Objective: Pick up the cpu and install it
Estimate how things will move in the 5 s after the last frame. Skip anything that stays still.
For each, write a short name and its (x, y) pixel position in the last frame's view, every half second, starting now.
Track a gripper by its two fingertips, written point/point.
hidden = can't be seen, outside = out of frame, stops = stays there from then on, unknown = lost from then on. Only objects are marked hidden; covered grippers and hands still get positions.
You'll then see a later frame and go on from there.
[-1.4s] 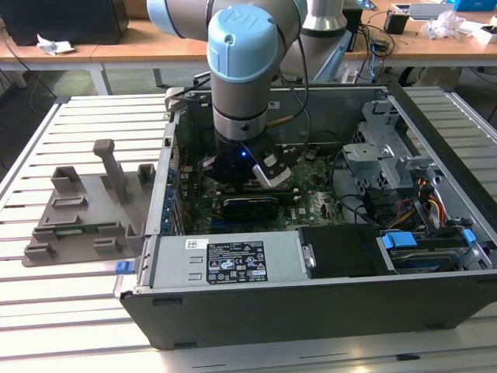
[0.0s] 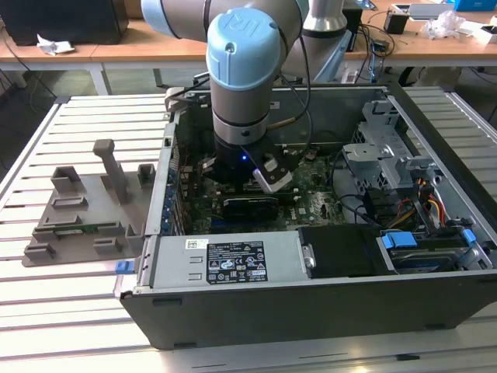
metal CPU socket lever: (259, 188) (259, 188) (259, 188) (259, 189) (259, 189) (259, 189) (259, 189) (259, 188) (260, 184) (263, 180) (266, 177)
gripper: (242, 188)/(241, 188) (241, 188)/(241, 189) (242, 188)/(241, 188) (242, 188)/(242, 188) (243, 188)/(242, 188) (242, 188)/(242, 188) (242, 188)/(242, 188) (242, 187)/(242, 187) (243, 180)/(242, 180) (251, 176)/(250, 176) (258, 171)/(258, 171)

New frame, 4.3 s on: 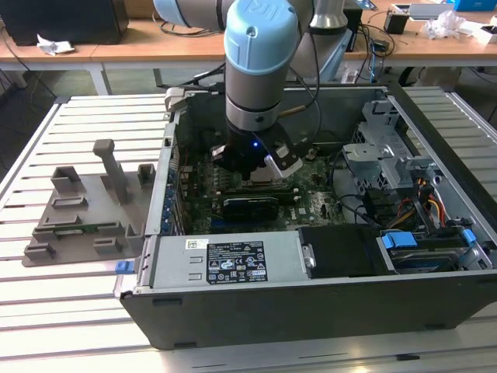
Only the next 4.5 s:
metal CPU socket lever: (262, 181) (265, 178) (267, 176) (269, 175) (270, 174) (272, 173) (273, 173) (276, 171) stops
gripper: (248, 177)/(248, 177) (256, 172)/(256, 173) (261, 170)/(260, 171) (265, 172)/(265, 172) (268, 174)/(268, 174) (270, 176)/(270, 176) (270, 171)/(270, 171) (270, 165)/(270, 165) (271, 168)/(270, 168) (272, 161)/(271, 161)

